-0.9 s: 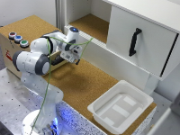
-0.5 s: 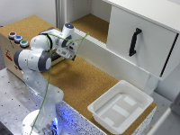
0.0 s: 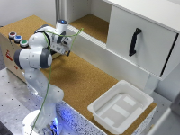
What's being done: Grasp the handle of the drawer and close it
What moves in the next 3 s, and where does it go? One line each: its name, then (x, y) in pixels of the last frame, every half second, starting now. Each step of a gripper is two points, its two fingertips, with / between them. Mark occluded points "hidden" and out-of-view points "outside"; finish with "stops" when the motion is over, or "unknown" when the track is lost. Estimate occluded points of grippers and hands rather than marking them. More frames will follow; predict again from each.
gripper: (59, 50)/(59, 50) (55, 50)/(55, 50) (59, 51)/(59, 51) (64, 52)/(57, 48) (69, 55)/(62, 49) (76, 56)/(69, 51) (90, 62)/(81, 57)

